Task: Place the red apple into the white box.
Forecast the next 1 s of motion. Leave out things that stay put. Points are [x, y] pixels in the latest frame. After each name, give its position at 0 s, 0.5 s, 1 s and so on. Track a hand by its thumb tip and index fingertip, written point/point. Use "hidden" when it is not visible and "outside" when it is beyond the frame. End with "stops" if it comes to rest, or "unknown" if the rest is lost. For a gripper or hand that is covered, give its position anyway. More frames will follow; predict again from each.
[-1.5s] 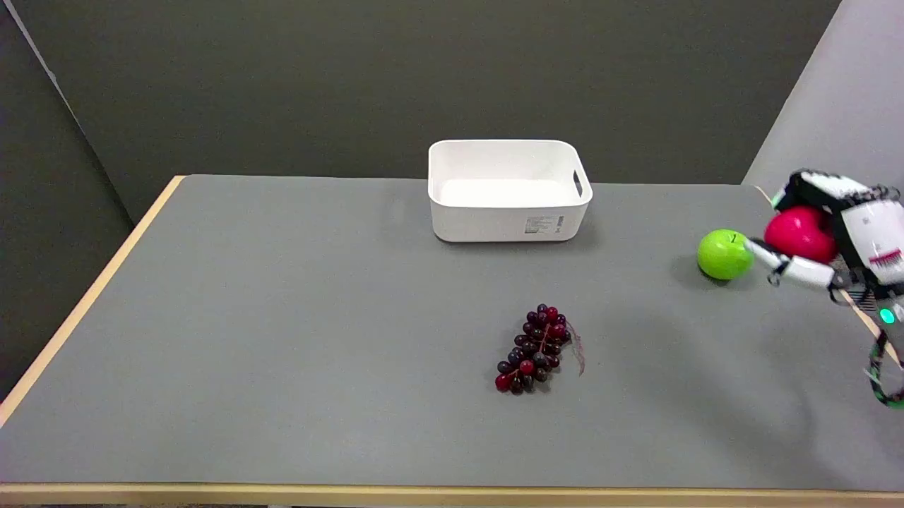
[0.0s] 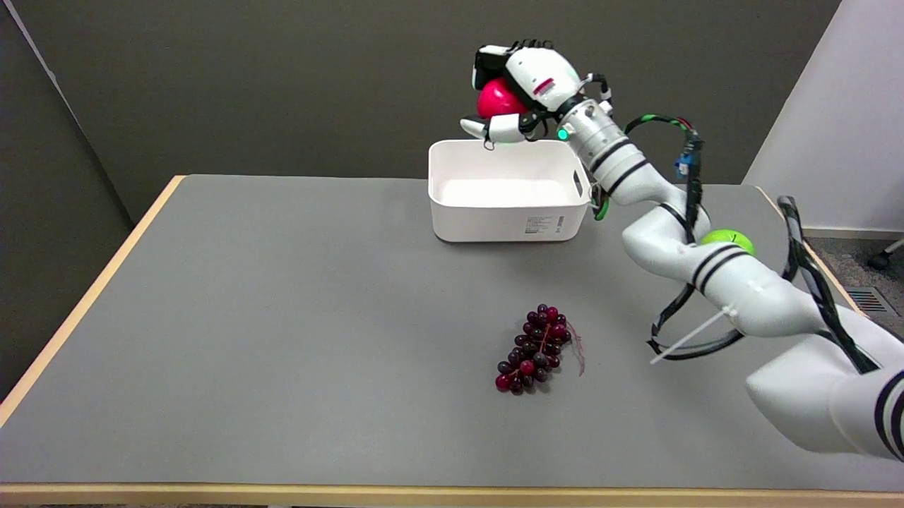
red apple: [503, 102] [512, 129] [522, 183]
five-fingered robot hand: [462, 123]/[477, 85] [475, 143]/[488, 112] [470, 137]/[474, 102]

